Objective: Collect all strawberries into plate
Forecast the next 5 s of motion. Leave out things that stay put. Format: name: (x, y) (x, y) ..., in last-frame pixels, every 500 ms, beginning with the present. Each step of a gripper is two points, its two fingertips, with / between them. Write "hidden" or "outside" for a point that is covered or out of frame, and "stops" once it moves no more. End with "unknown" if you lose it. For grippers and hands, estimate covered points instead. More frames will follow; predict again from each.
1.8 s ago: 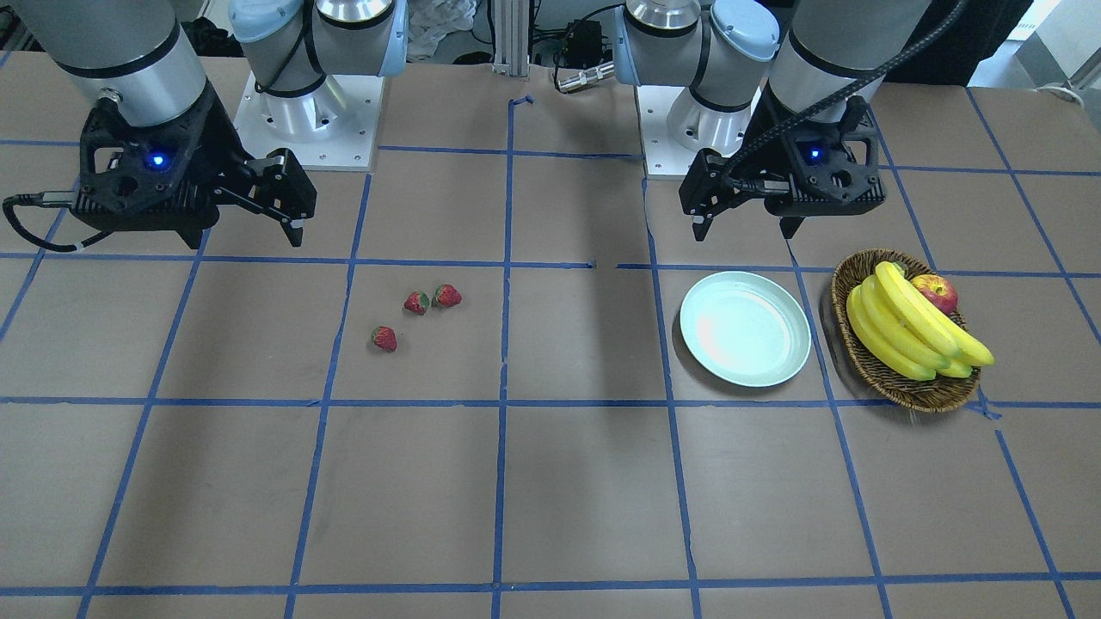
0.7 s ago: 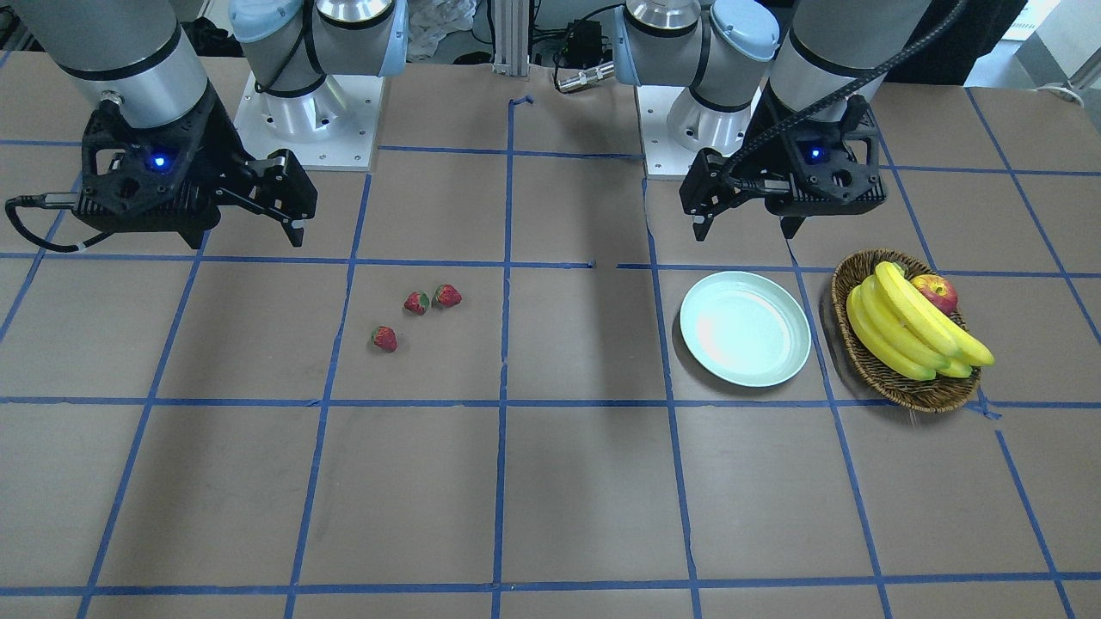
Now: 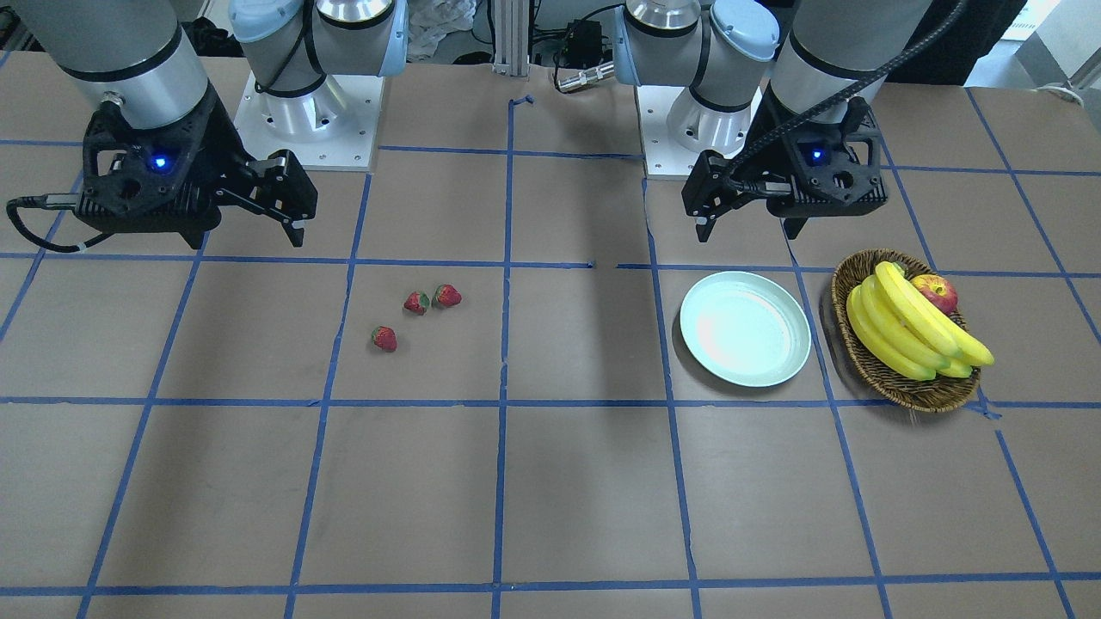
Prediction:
robot's right gripper: (297, 239)/(206, 242) (298, 239)/(207, 242) (298, 240)/(207, 242) (301, 241)/(210, 244) (314, 261)/(229, 264) (357, 287)/(283, 291) (401, 318)/(335, 323) (410, 323)/(349, 329) (411, 321)/(355, 327) (408, 326)/(359, 331) (409, 334)/(358, 341)

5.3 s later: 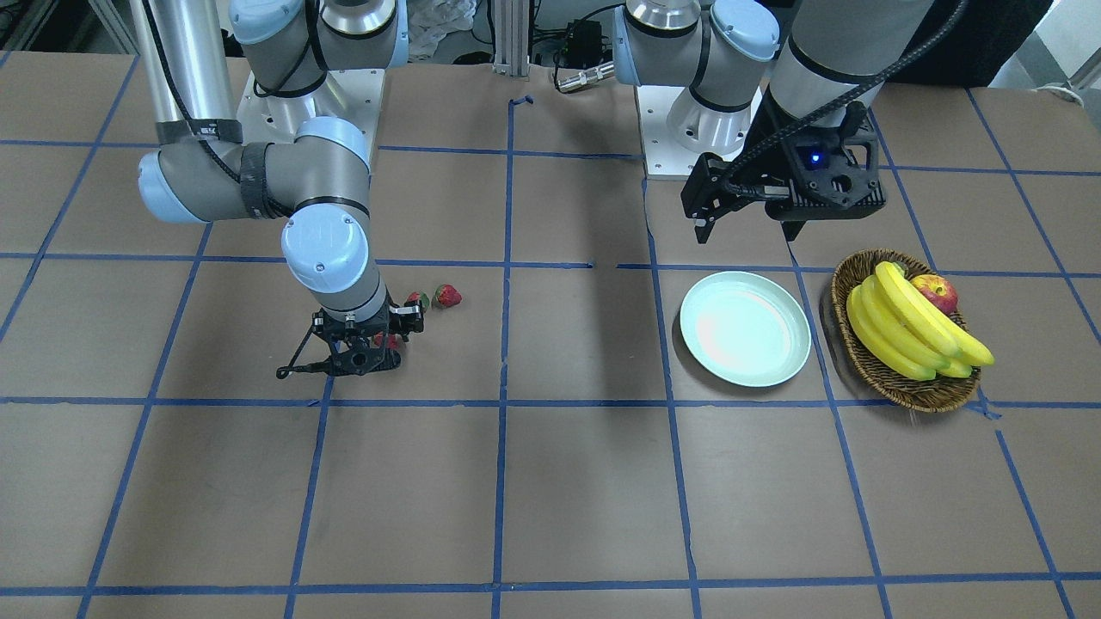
red strawberry: (387, 340) (386, 340) (387, 341) (455, 349) (524, 339) (575, 332) stops
robot's right gripper: (406, 334)/(358, 340) (394, 335)/(373, 338) (393, 342)/(371, 344) (458, 351)/(435, 353) (576, 339)/(553, 341) (578, 325)/(556, 327) (594, 313)/(540, 318) (531, 303)/(471, 305) (450, 300)/(389, 295) (420, 324)/(366, 303) (419, 333)/(380, 296)

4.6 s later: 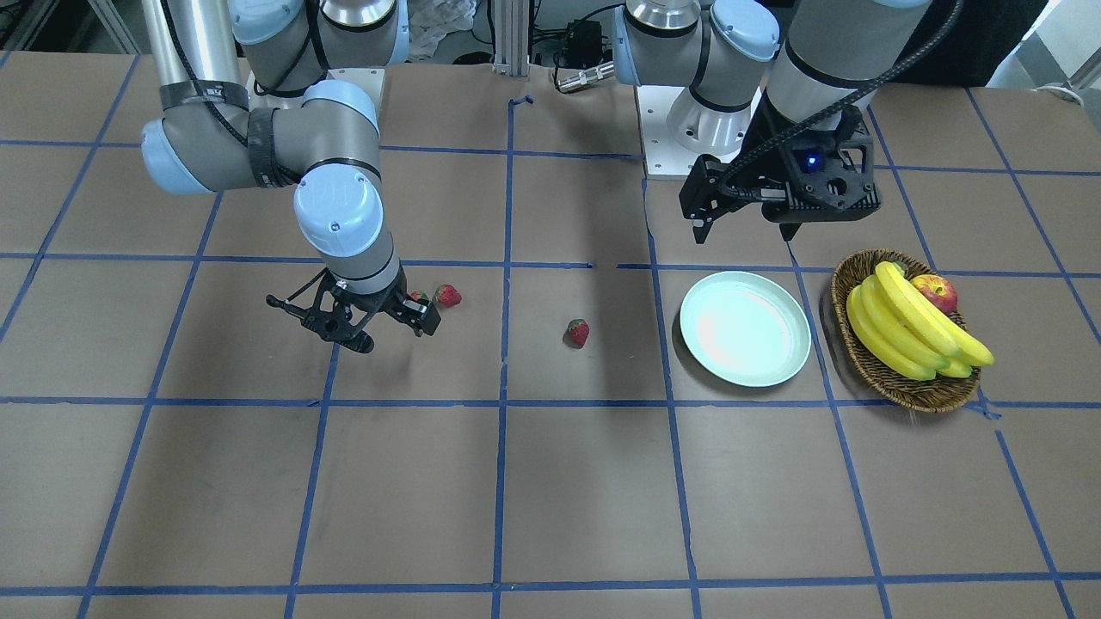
red strawberry: (416, 303) hidden hidden hidden hidden hidden (490, 309) (510, 304) (533, 297) (547, 292) (547, 292)
robot's right gripper: (419, 328)/(368, 304) (419, 333)/(384, 295) (424, 329)/(393, 290) (430, 325)/(402, 291) (425, 320)/(411, 303) (428, 331)/(414, 317) (494, 320)/(475, 312) (540, 301)/(520, 299) (544, 303)/(520, 300) (554, 300)/(498, 295) (497, 291)/(441, 278)

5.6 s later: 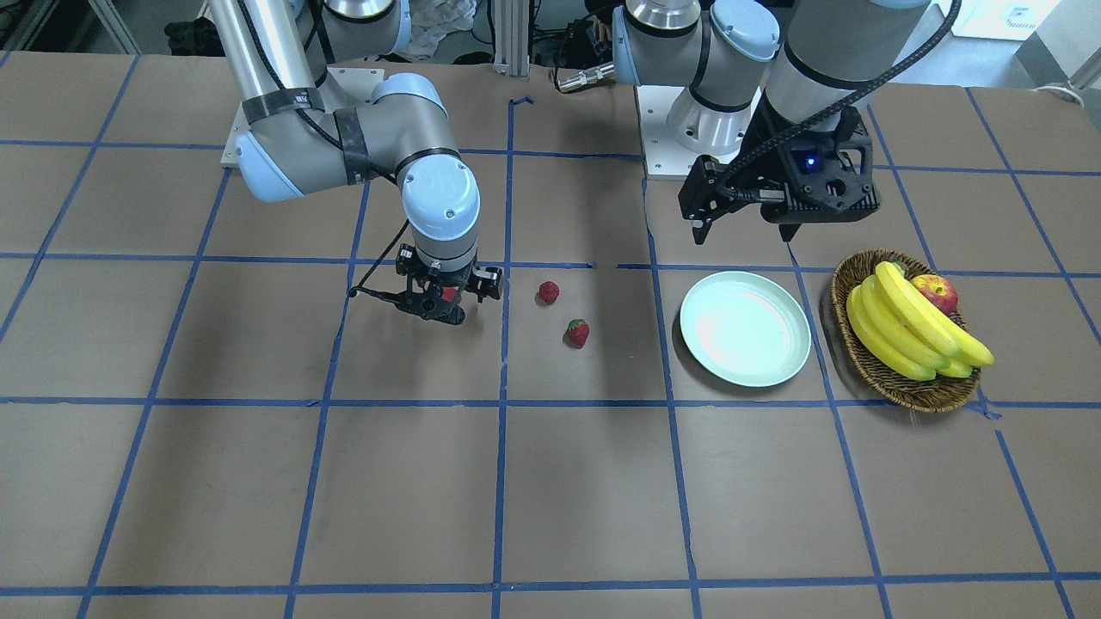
red strawberry: (446, 296) hidden hidden hidden (482, 334) (482, 334) hidden hidden hidden hidden hidden
robot's right gripper: (479, 295)/(425, 280) (472, 294)/(428, 282) (463, 293)/(437, 287) (451, 292)/(450, 292) (455, 297)/(452, 297) (475, 316)/(454, 313) (501, 314)/(443, 324) (502, 322)/(448, 335) (505, 327)/(455, 338) (501, 332)/(466, 339) (494, 335)/(474, 338)

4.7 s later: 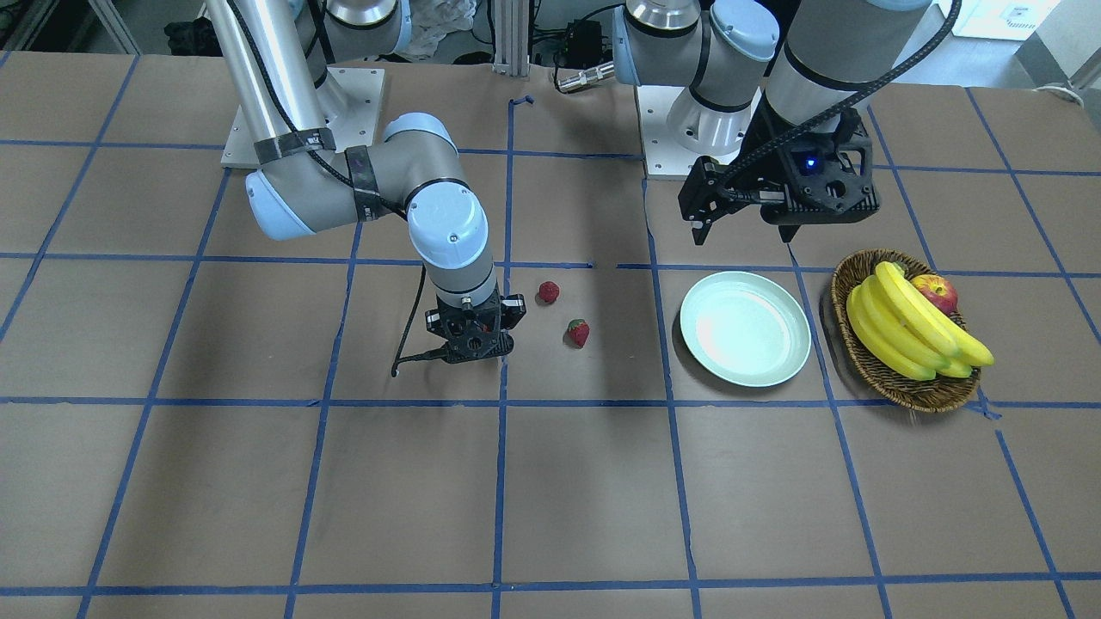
red strawberry: hidden hidden hidden (544, 351) (545, 338) (545, 328) stops
robot's left gripper: (779, 236)/(700, 240) (779, 236)/(700, 240) (780, 235)/(701, 238) (780, 234)/(701, 238) (780, 234)/(701, 238) (780, 235)/(701, 238) (780, 235)/(701, 238) (779, 236)/(700, 240) (755, 245)/(679, 247) (698, 276)/(626, 281) (648, 313)/(583, 324)
robot's right gripper: (496, 334)/(472, 338) (497, 340)/(477, 343) (537, 364)/(516, 362) (551, 352)/(531, 350) (558, 336)/(537, 334) (560, 331)/(504, 323) (445, 305)/(377, 292) (312, 247)/(230, 236) (300, 208)/(226, 197) (315, 216)/(236, 204) (311, 233)/(226, 228)

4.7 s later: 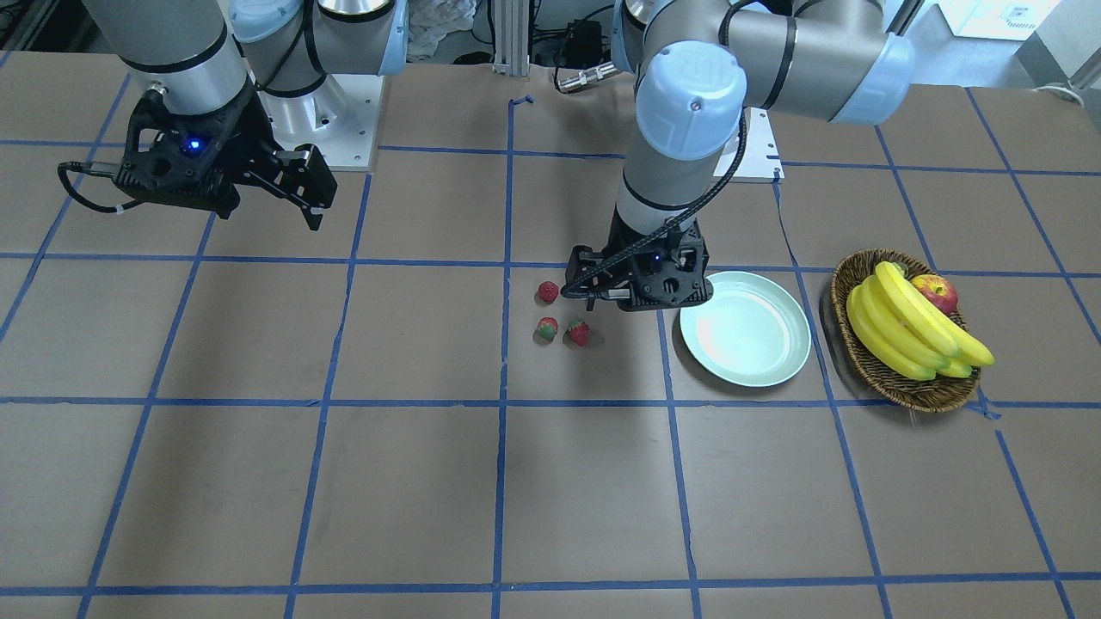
robot's left gripper: (663, 297)/(594, 305) (639, 323)/(578, 339) (620, 331)/(574, 363) (598, 322)/(565, 364) (595, 319)/(567, 360) (594, 318)/(570, 355) (584, 331)/(575, 345) (603, 333)/(593, 348) (675, 319)/(664, 334) (729, 300)/(718, 314) (743, 290)/(725, 312)

